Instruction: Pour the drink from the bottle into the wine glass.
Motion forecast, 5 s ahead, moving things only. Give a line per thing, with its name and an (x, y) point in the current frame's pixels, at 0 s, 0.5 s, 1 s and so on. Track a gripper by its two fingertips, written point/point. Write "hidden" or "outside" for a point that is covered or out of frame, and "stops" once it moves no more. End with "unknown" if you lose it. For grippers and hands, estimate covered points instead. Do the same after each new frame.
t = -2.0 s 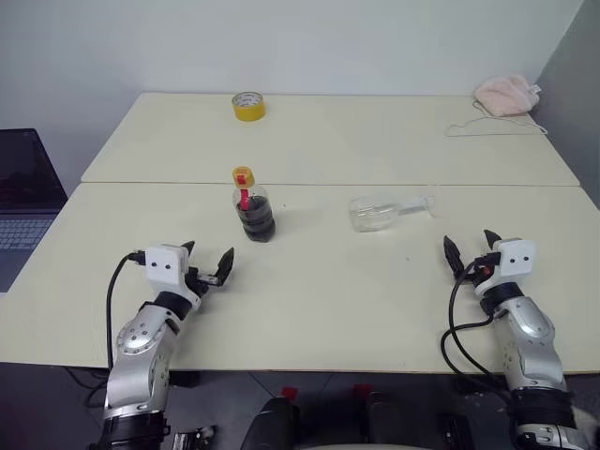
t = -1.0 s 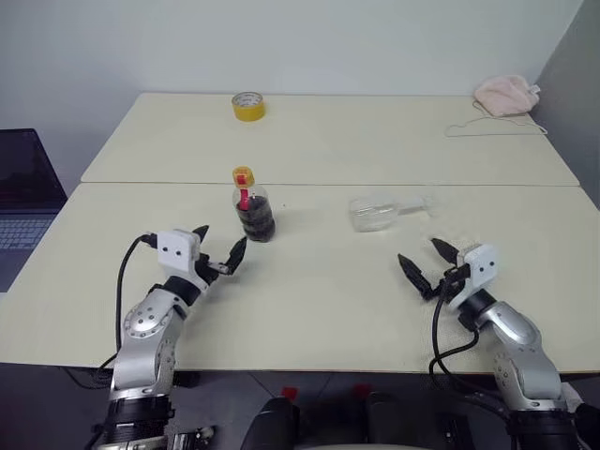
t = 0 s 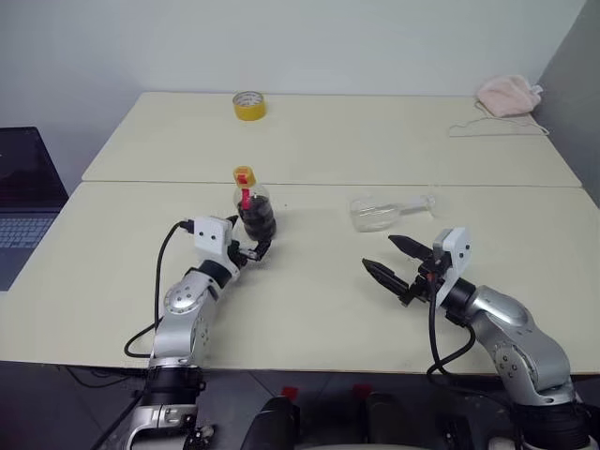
bottle of dark drink: (256, 207) (259, 208) (262, 209) (280, 204) (303, 212) (303, 212) (297, 214) (291, 223) (288, 217) (274, 209) (273, 209)
yellow bottle cap: (245, 176) (250, 177) (256, 178) (278, 172) (307, 179) (307, 178) (297, 178) (289, 186) (287, 181) (275, 175) (275, 176)
left gripper: (237, 216)/(271, 235) (243, 211)/(276, 225) (248, 206)/(280, 215) (268, 200)/(300, 206) (290, 208)/(320, 217) (290, 208)/(320, 217) (284, 208)/(314, 218) (277, 217)/(308, 226) (274, 212)/(303, 221) (259, 207)/(289, 214) (258, 207)/(288, 214)
right gripper: (362, 259)/(388, 236) (359, 252)/(385, 228) (355, 244)/(382, 220) (333, 212)/(361, 184) (284, 181)/(320, 159) (288, 181)/(318, 165) (283, 182)/(298, 166) (278, 190)/(283, 174) (287, 214)/(304, 178) (271, 186)/(306, 163) (267, 184)/(296, 165)

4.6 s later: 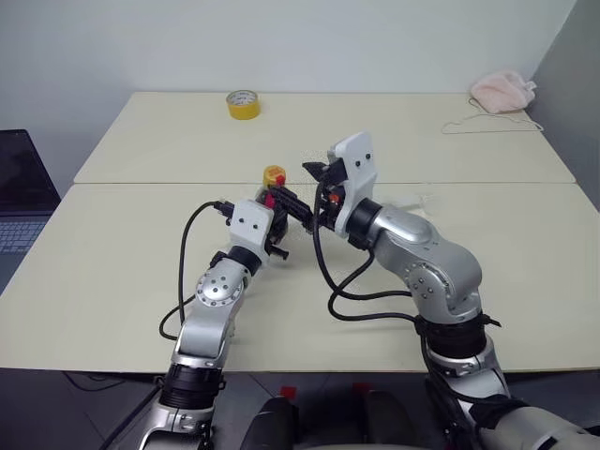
bottle of dark drink: (273, 209) (273, 209) (274, 210) (275, 211) (275, 214) (269, 218) (262, 206) stops
yellow bottle cap: (274, 175) (275, 176) (276, 176) (277, 177) (277, 182) (268, 185) (261, 173) (259, 175) (264, 175) stops
left gripper: (258, 207)/(288, 214) (258, 208)/(288, 214) (259, 208)/(289, 214) (260, 209)/(290, 215) (260, 213)/(290, 220) (254, 217)/(284, 223) (247, 208)/(278, 215) stops
right gripper: (268, 187)/(302, 164) (267, 183)/(295, 165) (266, 180)/(288, 167) (266, 178)/(282, 168) (269, 185)/(280, 171) (266, 192)/(272, 172) (278, 197)/(298, 159) (247, 190)/(282, 157) (249, 172)/(287, 146) (244, 179)/(281, 148) (255, 182)/(289, 152)

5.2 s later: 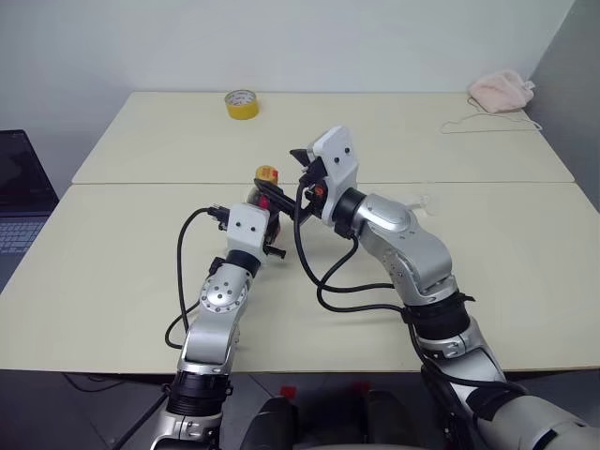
right gripper: (254, 179)/(289, 151) (262, 184)/(297, 156) (277, 190)/(311, 163) (275, 188)/(309, 161) (268, 184)/(302, 156) (261, 180)/(295, 152) (261, 179)/(296, 151) (259, 177)/(294, 149) (260, 176)/(294, 146) (268, 179)/(302, 148) (258, 176)/(293, 149)

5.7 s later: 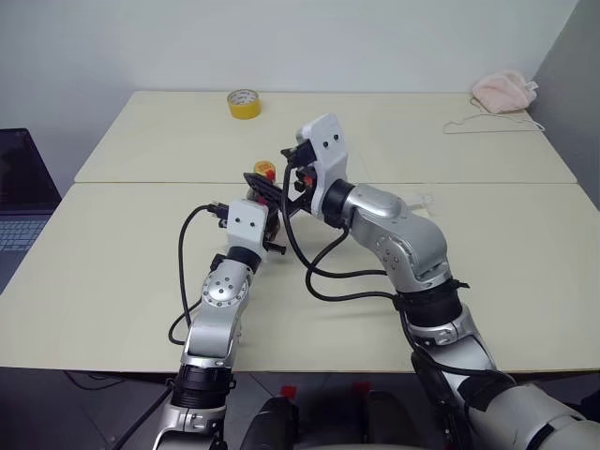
bottle of dark drink: (263, 206) (264, 206) (267, 205) (265, 204) (262, 204) (260, 203) (260, 203) (256, 202) (249, 196) (242, 192) (234, 188)
yellow bottle cap: (264, 171) (266, 170) (268, 167) (260, 157) (379, 195) (456, 262) (455, 262) (455, 262) hidden hidden hidden
left gripper: (248, 206)/(278, 213) (249, 206)/(279, 213) (251, 205)/(282, 212) (249, 205)/(281, 211) (246, 206)/(278, 212) (243, 205)/(277, 211) (243, 205)/(277, 211) (240, 203)/(274, 209) (233, 197)/(266, 201) (226, 192)/(258, 194) (218, 188)/(249, 188)
right gripper: (244, 173)/(280, 151) (249, 170)/(275, 155) (251, 167)/(266, 155) (243, 155)/(257, 145) (366, 194)/(381, 183) (443, 258)/(459, 254) (423, 261)/(460, 253) (443, 245)/(489, 234) (398, 240)/(437, 220) (354, 243)/(387, 216) (309, 246)/(337, 212)

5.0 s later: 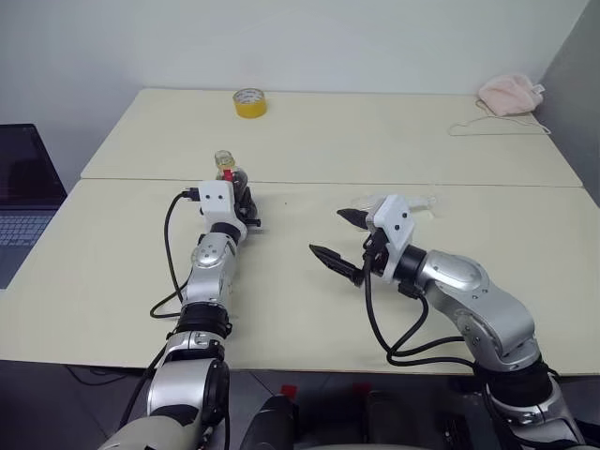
bottle of dark drink: (234, 188) (236, 190) (237, 191) (235, 192) (232, 193) (228, 194) stops
clear wine glass: (389, 211) (390, 211) (391, 211) (389, 211) (387, 210) (384, 207) (379, 201) (374, 182) (352, 202) (333, 220) (330, 222)
left gripper: (218, 188)/(249, 188) (222, 194)/(261, 198) (231, 202)/(270, 213) (260, 210)/(296, 230) (309, 220)/(338, 249) (320, 221)/(346, 251) (319, 220)/(346, 249) (309, 222)/(336, 252) (287, 226)/(312, 259) (265, 225)/(289, 261) (270, 215)/(294, 253)
right gripper: (309, 246)/(337, 212) (332, 249)/(360, 216) (359, 253)/(389, 222) (393, 252)/(424, 220) (409, 228)/(428, 196) (407, 213)/(417, 186) (403, 199)/(409, 179) (393, 185)/(398, 171) (353, 216)/(361, 207) (319, 243)/(329, 238) (316, 245)/(326, 240)

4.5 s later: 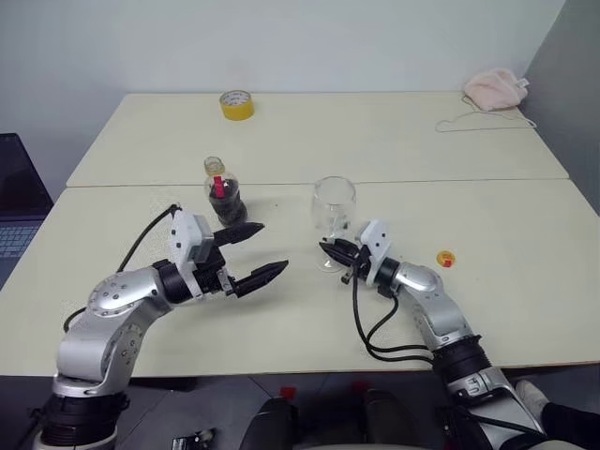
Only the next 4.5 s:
left gripper: (265, 225)/(289, 261) (270, 215)/(294, 253) (271, 219)/(293, 259) (272, 220)/(294, 261) (269, 220)/(294, 256) (250, 218)/(284, 242) (214, 210)/(255, 222) (214, 205)/(255, 219) (216, 199)/(257, 212) (219, 194)/(260, 201)
right gripper: (319, 243)/(329, 238) (316, 245)/(326, 240) (315, 246)/(325, 241) (308, 259)/(330, 248) (315, 270)/(343, 247) (355, 293)/(376, 260) (359, 304)/(376, 262) (353, 290)/(372, 248) (348, 282)/(369, 238) (344, 280)/(366, 235)

